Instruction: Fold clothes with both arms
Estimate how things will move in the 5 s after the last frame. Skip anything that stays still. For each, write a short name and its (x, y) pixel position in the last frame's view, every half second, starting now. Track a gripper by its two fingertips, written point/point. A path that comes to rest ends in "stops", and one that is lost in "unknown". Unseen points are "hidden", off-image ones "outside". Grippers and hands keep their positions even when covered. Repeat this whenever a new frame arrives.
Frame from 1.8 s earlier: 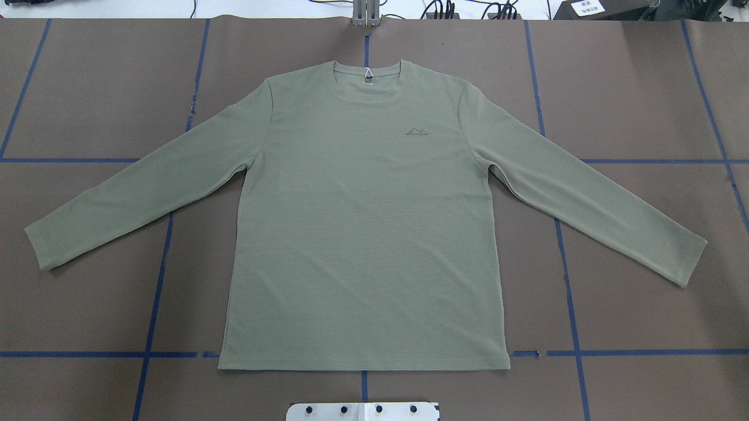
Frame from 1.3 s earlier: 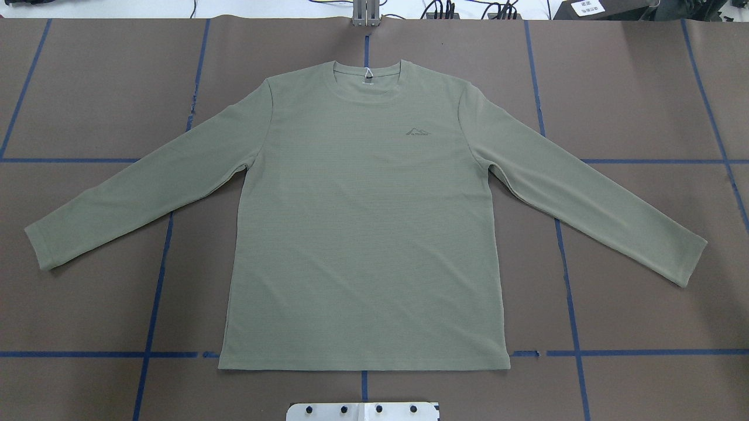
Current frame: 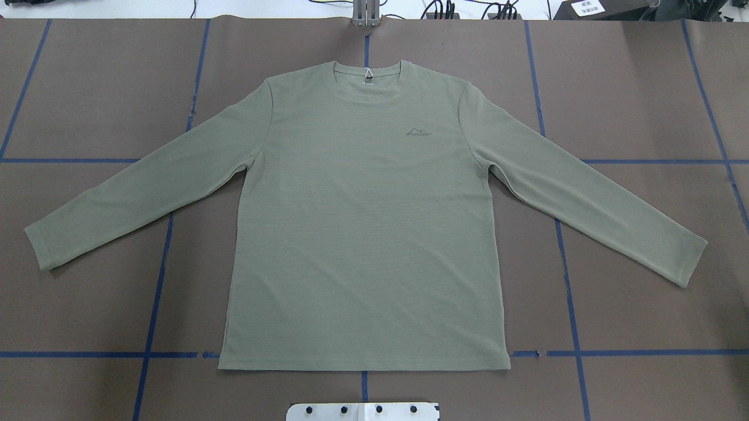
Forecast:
green long-sleeve shirt: (365, 215) (365, 215) (365, 215) (365, 215) (365, 215) (365, 215) (365, 215) (365, 215) (364, 214) (357, 213) (347, 213)
robot's right gripper: outside (699, 220)/(730, 218) (680, 229)/(707, 226) (679, 235)/(705, 232) (679, 237)/(703, 234) (684, 239)/(699, 237) (692, 240)/(694, 240) (690, 235)/(690, 235) (677, 204)/(678, 204) (606, 141)/(606, 141) (490, 73)/(491, 73)

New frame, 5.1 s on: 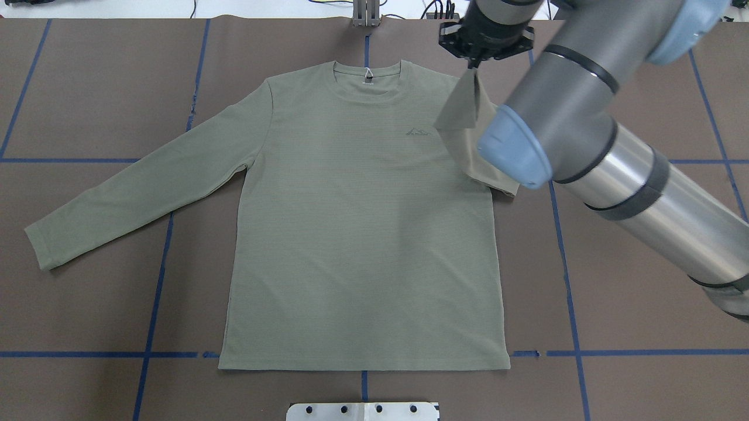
robot's left gripper: outside outside outside outside outside outside outside outside/(1, 210) (18, 230)/(50, 257) (33, 248)/(64, 274) (36, 252)/(59, 271)
robot's right gripper: (468, 64)/(469, 64) (349, 68)/(350, 68) (284, 90)/(285, 90) (259, 99)/(260, 99) (246, 98)/(267, 101) (251, 63)/(300, 75) (368, 27)/(420, 30) (537, 24)/(586, 18) (647, 66)/(694, 58) (662, 76)/(710, 67) (663, 76)/(710, 67)

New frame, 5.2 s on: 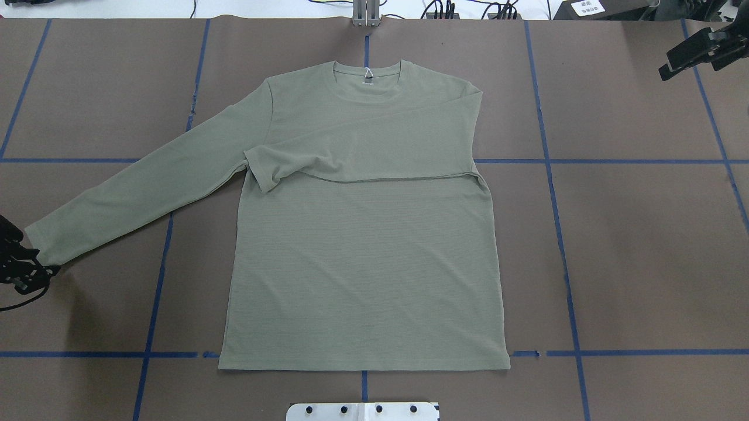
green long-sleeve shirt: (335, 218) (335, 218) (336, 217) (338, 216) (349, 216) (360, 218) (363, 220) stops
robot's left gripper: (38, 254)/(58, 270) (40, 255)/(57, 269) (48, 258)/(49, 259) (69, 236)/(70, 237) (153, 149)/(154, 150) (262, 80)/(263, 81) (380, 78)/(381, 78) (431, 157)/(432, 157) (444, 183)/(445, 184) (436, 180)/(452, 187) (359, 143)/(398, 161)
robot's right gripper: (663, 76)/(711, 66) (663, 75)/(711, 66) (665, 77)/(713, 67) (670, 85)/(718, 76) (672, 86)/(720, 77) (672, 85)/(720, 76) (672, 85)/(720, 77) (673, 86)/(722, 77) (674, 86)/(722, 77) (669, 85)/(717, 76) (594, 87)/(637, 72)

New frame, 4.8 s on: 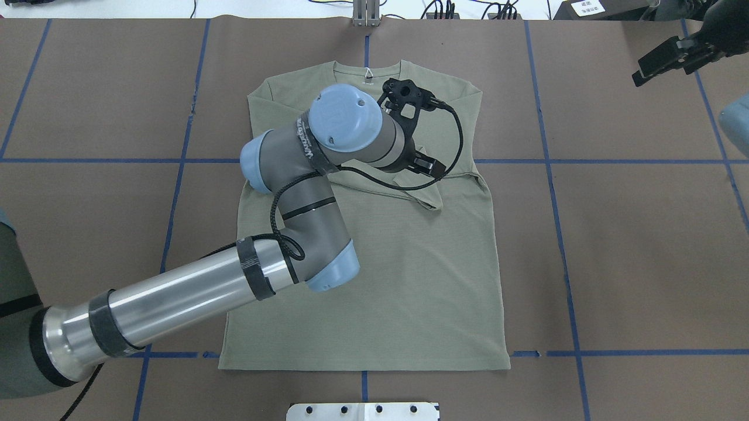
robot's left gripper: (393, 155)/(431, 172) (287, 117)/(323, 141) (213, 100)/(244, 130) (203, 106)/(232, 136) stops
robot's right gripper: (634, 82)/(680, 70) (525, 108)/(568, 90) (448, 133)/(491, 117) (397, 152)/(434, 139) (387, 169)/(416, 158) (386, 178)/(410, 169) (390, 180)/(408, 173) (396, 179)/(404, 176) (403, 172)/(404, 171) (440, 149)/(441, 149) (469, 149)/(471, 148)

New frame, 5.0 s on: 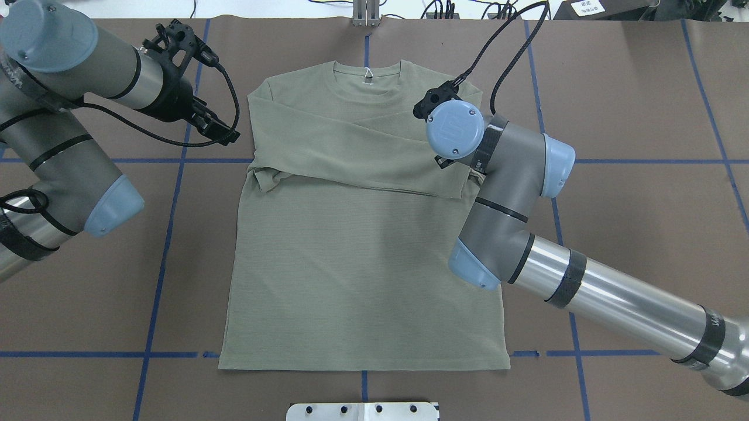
robot's left gripper: (206, 109)/(236, 137) (207, 109)/(238, 135) (219, 145)/(260, 155) (235, 232)/(278, 229) (246, 309)/(272, 298) (222, 344)/(247, 333) (211, 360)/(237, 350) (210, 364)/(237, 355) (214, 366)/(238, 357) (220, 367)/(244, 358) (227, 365)/(242, 360)
robot's right gripper: (468, 149)/(470, 147) (450, 154)/(471, 141) (452, 174)/(495, 166) (486, 235)/(531, 244) (504, 284)/(542, 303) (503, 293)/(541, 315) stops

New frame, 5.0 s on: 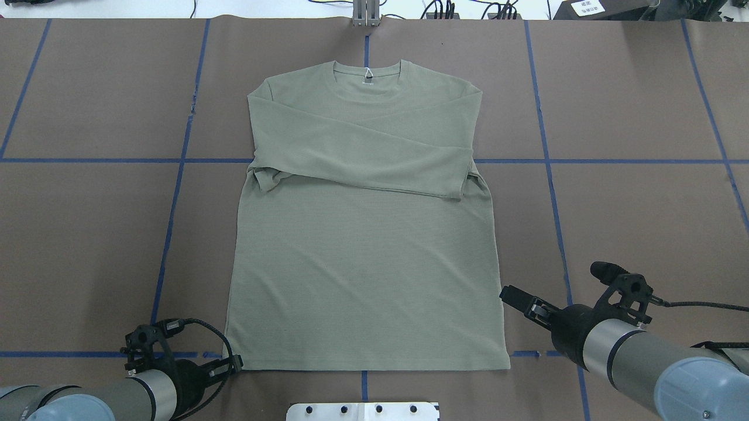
green long-sleeve shirt: (366, 222) (366, 222) (368, 221) (369, 221) (369, 220) (370, 220) (370, 220) (370, 220) (370, 219) (371, 212) (372, 205)
robot's left gripper: (226, 365)/(243, 359) (237, 360)/(238, 360) (247, 357)/(248, 357) (254, 357)/(255, 357) (257, 357)/(258, 357) (257, 357)/(258, 357) (257, 357)/(258, 357) (258, 357)/(259, 357) (259, 358)/(259, 358) (245, 361)/(246, 361) (248, 302)/(249, 302)
robot's right gripper: (503, 292)/(542, 314) (501, 304)/(538, 324) (493, 327)/(524, 346) (481, 336)/(513, 355) (485, 339)/(516, 356) (486, 339)/(514, 354) (487, 341)/(505, 350) (487, 349)/(498, 354) (491, 353)/(494, 354) (524, 363)/(525, 364) (527, 326)/(528, 326)

